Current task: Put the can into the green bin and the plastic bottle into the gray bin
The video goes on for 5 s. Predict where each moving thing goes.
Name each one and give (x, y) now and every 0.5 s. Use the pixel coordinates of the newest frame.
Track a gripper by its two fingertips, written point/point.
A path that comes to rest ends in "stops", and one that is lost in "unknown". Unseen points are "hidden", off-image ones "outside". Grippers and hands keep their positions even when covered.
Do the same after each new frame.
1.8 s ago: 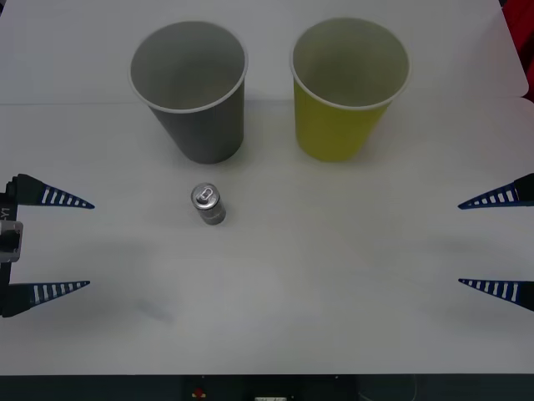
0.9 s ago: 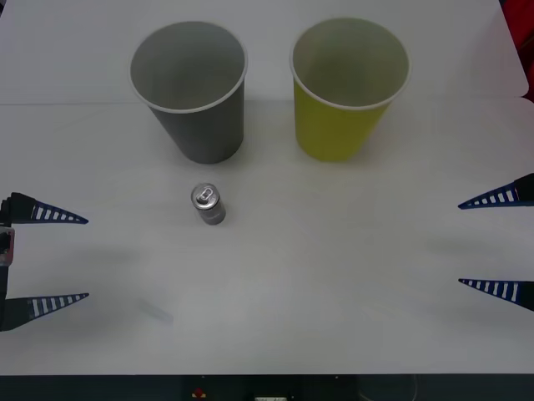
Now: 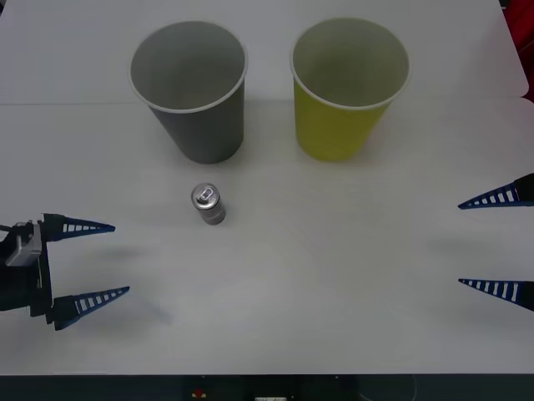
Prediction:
silver and black soda can: (209, 204) (209, 204) (209, 204) (209, 204) (209, 204) (209, 204) (206, 206) (200, 210) (194, 215) (172, 227) (166, 224)
robot's left gripper: (127, 285)/(116, 230) (156, 267)/(135, 222) (179, 244)/(150, 208) (202, 232)/(173, 200) (224, 219)/(194, 190) (238, 210)/(205, 181) (230, 203)/(214, 189) (224, 197)/(221, 195) (214, 207)/(213, 205) (194, 226)/(193, 223) (179, 227)/(178, 224)

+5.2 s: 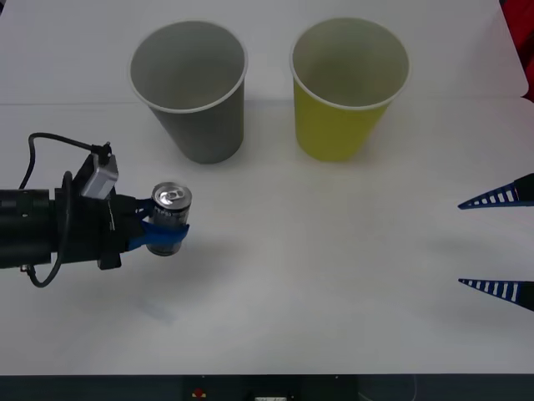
silver and black soda can: (169, 219) (199, 179) (237, 129) (287, 70) (336, 34) (357, 30) (348, 58) (334, 99) (332, 109) stops
robot's left gripper: (192, 219)/(191, 216) (224, 184)/(222, 181) (256, 136)/(254, 133) (306, 70)/(303, 68) (357, 36)/(353, 35) (374, 34)/(371, 32) (386, 43)/(359, 24) (378, 63)/(337, 23) (330, 95)/(296, 45) (265, 160)/(242, 102) (205, 219)/(195, 152)

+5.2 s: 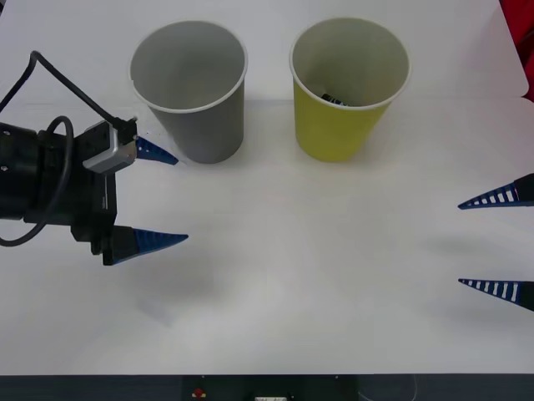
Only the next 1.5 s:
robot's left gripper: (183, 237)/(176, 169) (143, 260)/(140, 191) (123, 276)/(121, 205) (106, 280)/(107, 209)

